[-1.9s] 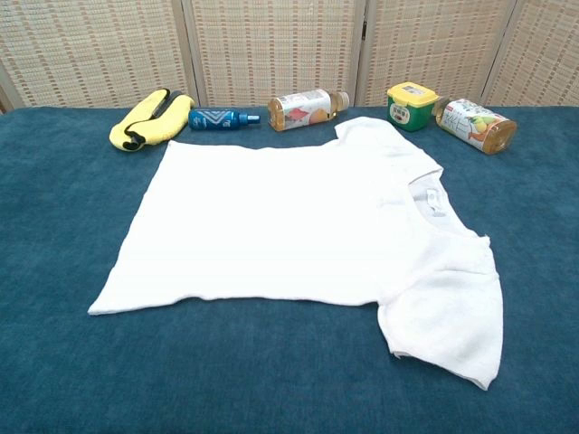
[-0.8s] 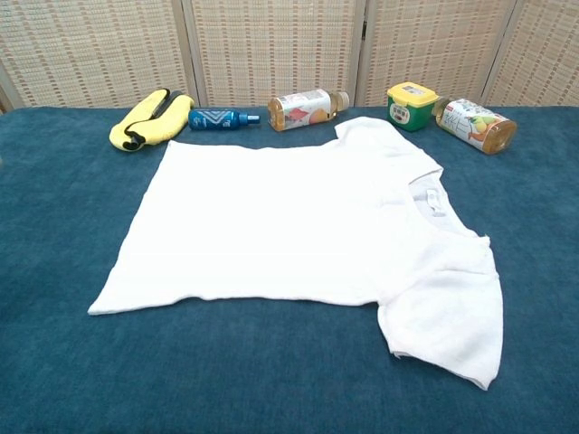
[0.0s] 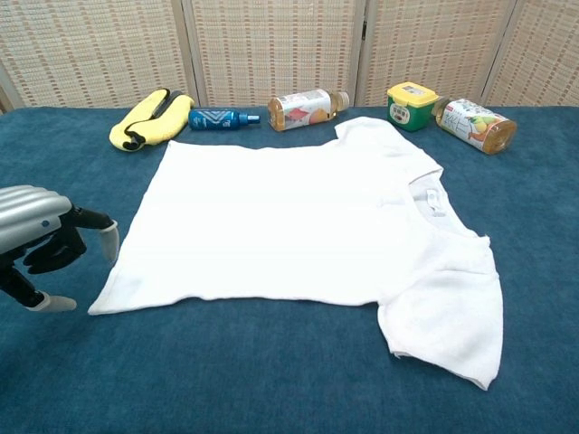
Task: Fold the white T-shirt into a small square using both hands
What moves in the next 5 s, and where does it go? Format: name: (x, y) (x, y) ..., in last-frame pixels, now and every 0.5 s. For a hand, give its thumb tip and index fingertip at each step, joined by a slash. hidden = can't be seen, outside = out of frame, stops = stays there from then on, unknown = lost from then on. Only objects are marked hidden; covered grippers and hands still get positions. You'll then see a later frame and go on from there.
left robot hand: (75, 305)/(112, 263) (89, 318)/(123, 279) (100, 319)/(131, 281) (105, 319)/(135, 282) (108, 312)/(134, 279) (111, 298)/(130, 275) (114, 285)/(126, 277) (113, 274)/(123, 273) (108, 271)/(119, 271) (105, 272)/(115, 272) (103, 275)/(113, 275)
right robot hand: outside outside outside outside outside outside outside outside (566, 256)/(520, 212) (539, 291)/(510, 256) (514, 319)/(499, 292)

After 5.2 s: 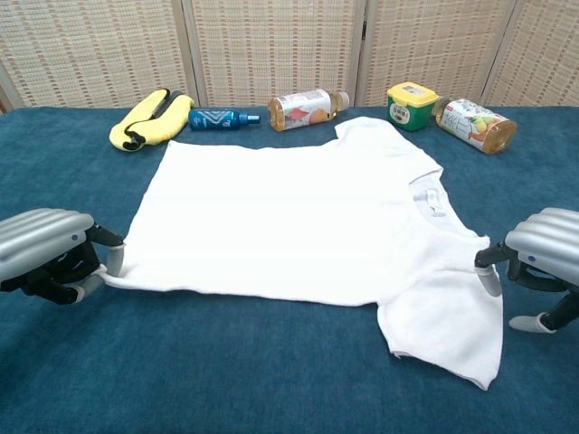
white T-shirt: (313, 229) (313, 229) (313, 229) (312, 227) (312, 228) (312, 246) (313, 267) (310, 297) (306, 317) (303, 313) (305, 301)
left robot hand: (103, 277)/(112, 276) (102, 278)/(111, 277) (100, 277)/(108, 277) (90, 270)/(100, 269) (48, 263)/(58, 259) (0, 269)/(2, 263) outside outside outside outside (53, 235)/(63, 235)
right robot hand: (509, 323)/(497, 296) (498, 320)/(486, 297) (479, 302)/(473, 291) (485, 292)/(479, 287) (521, 283)/(512, 277) (559, 288)/(548, 281) outside outside outside outside (568, 271)/(558, 269)

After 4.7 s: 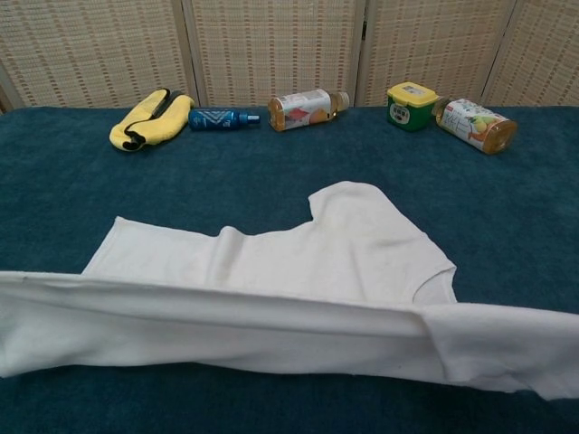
white T-shirt: (301, 308) (307, 296) (303, 291) (297, 287) (291, 284) (287, 284) (285, 281) (283, 279) (278, 280) stops
left robot hand: outside (53, 235)/(63, 235) (84, 226)/(94, 226) (102, 225)/(112, 223) (103, 227)/(115, 224) (86, 226)/(118, 186) (59, 217)/(95, 162) (42, 212)/(78, 152) (37, 215)/(73, 156) (32, 219)/(68, 160) (30, 218)/(66, 160)
right robot hand: outside (568, 271)/(558, 269) (532, 254)/(521, 250) (504, 246)/(494, 243) (489, 241)/(479, 238) (467, 230)/(457, 227) (446, 206)/(435, 203) (432, 191)/(422, 188) (416, 195)/(406, 193) (409, 201)/(401, 201) (420, 217)/(393, 168)

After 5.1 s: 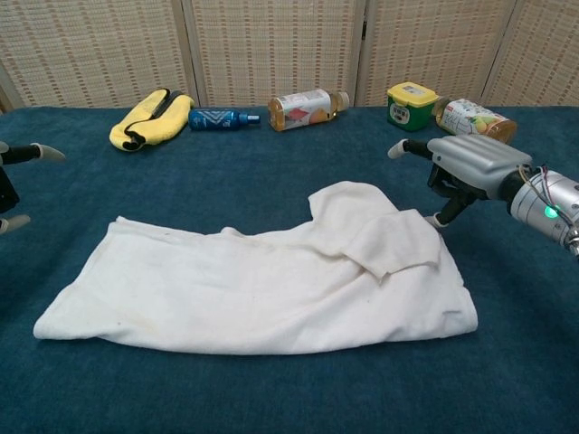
left robot hand: (30, 218)/(65, 159) (32, 207)/(68, 146) (31, 210)/(69, 147) (25, 213)/(63, 151) (23, 215)/(61, 152) (22, 213)/(60, 151) (14, 217)/(52, 154) (9, 220)/(46, 158) (6, 220)/(43, 158) (0, 223)/(38, 160) (0, 225)/(36, 162)
right robot hand: (422, 222)/(390, 156) (428, 190)/(396, 105) (443, 245)/(405, 205) (435, 254)/(406, 232) (430, 248)/(412, 238) (408, 210)/(398, 207) (388, 183)/(382, 181) (380, 175)/(376, 173) (373, 171)/(366, 163) (363, 181)/(346, 151) (358, 193)/(337, 162)

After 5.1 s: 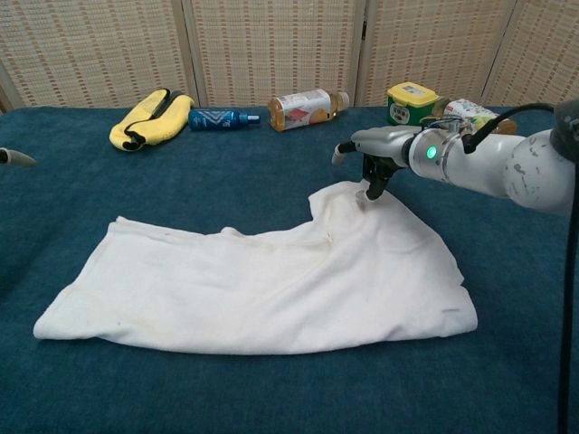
white T-shirt: (277, 279) (277, 279) (277, 278) (276, 279) (266, 288) stops
left robot hand: (0, 225)/(35, 163) (0, 228)/(37, 166) (0, 228)/(36, 165) (3, 224)/(40, 163) (5, 227)/(43, 165) (14, 220)/(54, 158) (35, 230)/(85, 177) (64, 247)/(117, 211) (77, 263)/(129, 233) (70, 274)/(124, 247) (77, 277)/(135, 252)
right robot hand: (356, 195)/(335, 165) (362, 206)/(350, 188) (365, 189)/(358, 180) (380, 200)/(374, 186) (421, 256)/(408, 245) (448, 218)/(416, 202) (496, 168)/(454, 148) (535, 152)/(491, 130) (548, 160)/(505, 137) (551, 162)/(508, 139) (558, 160)/(515, 136)

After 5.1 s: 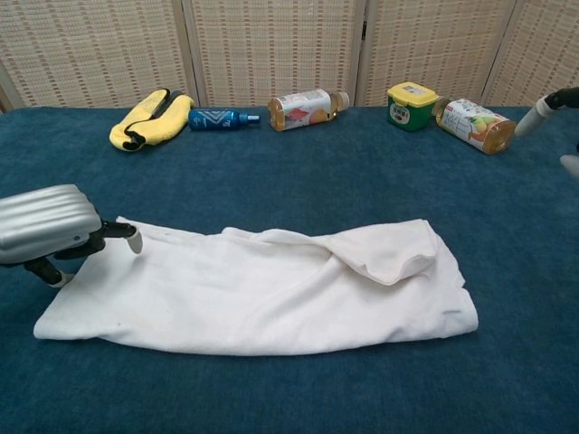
white T-shirt: (266, 288) (266, 288) (266, 288) (266, 288) (265, 288) (253, 284) (206, 281) (202, 281) (214, 277) (233, 273) (264, 278)
left robot hand: (79, 278)/(138, 253) (85, 270)/(135, 249) (88, 263)/(120, 252) (89, 263)/(106, 260) (84, 265)/(96, 263) (50, 259)/(62, 252) (4, 253)/(16, 246) (22, 234)/(34, 232) (88, 209)/(102, 210) (169, 187)/(182, 190) (257, 217)/(269, 220)
right robot hand: (560, 159)/(517, 135) (561, 161)/(518, 135) (558, 162)/(515, 136) (559, 161)/(516, 134) (564, 156)/(520, 129) (560, 153)/(516, 125) (562, 150)/(518, 122) (576, 140)/(533, 111) outside outside outside

